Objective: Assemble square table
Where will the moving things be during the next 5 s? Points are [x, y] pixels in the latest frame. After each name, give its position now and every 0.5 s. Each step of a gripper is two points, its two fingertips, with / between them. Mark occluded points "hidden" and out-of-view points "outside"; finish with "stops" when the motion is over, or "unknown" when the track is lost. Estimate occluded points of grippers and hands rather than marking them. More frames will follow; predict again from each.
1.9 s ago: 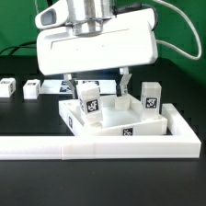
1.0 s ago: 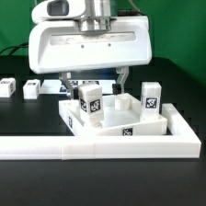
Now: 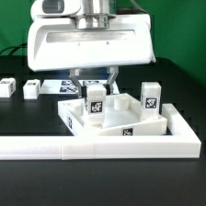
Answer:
white square tabletop: [111, 117] [110, 117] [108, 116] [109, 117] [106, 117] [105, 117] [105, 117] [106, 117] [106, 117] [108, 117] [112, 117]
white tagged table leg: [95, 105] [101, 105] [111, 106] [117, 106] [111, 106] [108, 107] [108, 107] [107, 107] [110, 107] [123, 107] [130, 107]
white tagged table leg: [151, 101] [151, 97] [150, 91] [150, 92] [148, 93] [146, 94] [146, 94] [148, 95] [148, 95] [147, 91] [150, 91]
gripper: [86, 97]/[103, 95] [92, 97]/[109, 96] [101, 97]/[117, 95] [111, 96]/[124, 96] [100, 97]/[132, 94] [90, 97]/[130, 94] [87, 96]/[126, 94] [96, 95]/[114, 95] [99, 95]/[118, 94] [114, 96]/[130, 94] [122, 95]/[136, 94]

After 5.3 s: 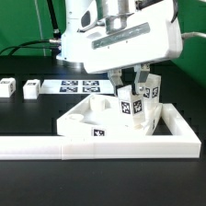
white square tabletop: [112, 118] [108, 117] [108, 117] [108, 117] [109, 117] [110, 117] [116, 118] [123, 118] [116, 117] stops
white tagged table leg: [131, 107] [126, 108] [126, 108] [126, 108] [128, 108] [133, 107] [142, 107] [151, 107] [146, 107] stops
white tagged table leg: [151, 91] [148, 92] [148, 92] [148, 92] [148, 92] [146, 91] [145, 89] [152, 89] [147, 88] stops
gripper: [123, 95]/[136, 94] [108, 97]/[143, 94] [107, 98]/[146, 95] [111, 98]/[148, 95] [121, 97]/[138, 96] [123, 97]/[141, 96] [137, 96]/[153, 95] [142, 96]/[156, 95] [129, 97]/[166, 93] [125, 98]/[165, 94] [137, 100]/[168, 94]

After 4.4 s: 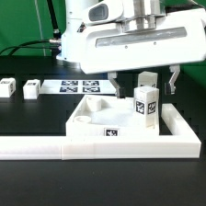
white square tabletop: [116, 117] [116, 117] [116, 117] [115, 117] [112, 117] [114, 119] [123, 119] [126, 119] [123, 118] stops
white tagged table leg: [146, 107] [146, 107] [145, 107] [145, 107] [143, 107] [149, 107] [157, 107] [161, 107] [160, 108] stops
white tagged table leg: [147, 88] [147, 88] [147, 88] [147, 88] [145, 89] [141, 89] [147, 89] [150, 88] [149, 88] stops
gripper: [125, 98]/[165, 94] [135, 98]/[170, 94] [133, 104]/[157, 97] [137, 102]/[152, 99] [137, 102]/[151, 99] [142, 102]/[160, 100] [152, 100]/[170, 100] [155, 100]/[170, 101] [135, 100]/[174, 100] [134, 102]/[172, 98] [145, 102]/[179, 96]

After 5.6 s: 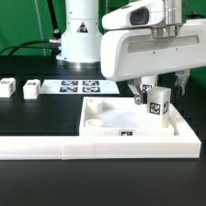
white square tabletop: [123, 118] [122, 118] [122, 118] [124, 118] [126, 118] stops
white tagged table leg: [159, 108] [159, 108] [158, 108] [159, 108] [160, 108] [162, 107] stops
gripper: [145, 103]/[175, 96] [148, 102]/[171, 97] [153, 101]/[166, 98] [149, 101]/[166, 99] [150, 100]/[167, 100] [156, 99]/[171, 100] [154, 98]/[175, 101] [147, 99]/[184, 100] [151, 101]/[189, 98] [151, 102]/[186, 97] [152, 102]/[179, 98]

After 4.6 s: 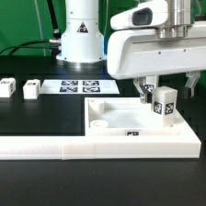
white square tabletop: [127, 118] [127, 118] [127, 118] [124, 118] [122, 117] stops
white tagged table leg: [164, 107] [164, 107] [164, 107] [158, 108] [153, 108] stops
gripper: [151, 102]/[185, 97] [156, 101]/[176, 98] [157, 100]/[173, 99] [154, 99]/[172, 99] [144, 100]/[162, 101] [136, 87]/[174, 88] [114, 74]/[154, 73] [105, 78]/[144, 77] [71, 86]/[108, 87] [71, 87]/[107, 89] [67, 94]/[99, 96]

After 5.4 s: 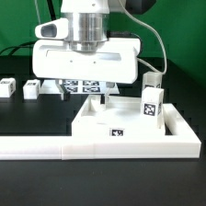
white square tabletop: [121, 117] [121, 117] [121, 117] [122, 117] [121, 117] [121, 117] [120, 116] [120, 114] [111, 110] [108, 109] [99, 109]
white tagged table leg: [152, 108] [152, 108] [152, 108] [152, 108] [152, 108] [152, 108] [154, 105] [157, 99] [150, 91] [148, 89] [137, 85]
white tagged table leg: [152, 88] [152, 88] [152, 88] [152, 88] [152, 88] [152, 88] [146, 86] [136, 81] [118, 79] [107, 78] [91, 77]
gripper: [68, 101]/[100, 103] [67, 107]/[98, 109] [67, 108]/[98, 111] [81, 109]/[87, 110] [81, 110]/[84, 110] [81, 110]/[84, 110] [81, 110]/[84, 110] [79, 110]/[82, 110] [75, 109]/[77, 109] [79, 109]/[81, 108] [83, 112]/[84, 111]

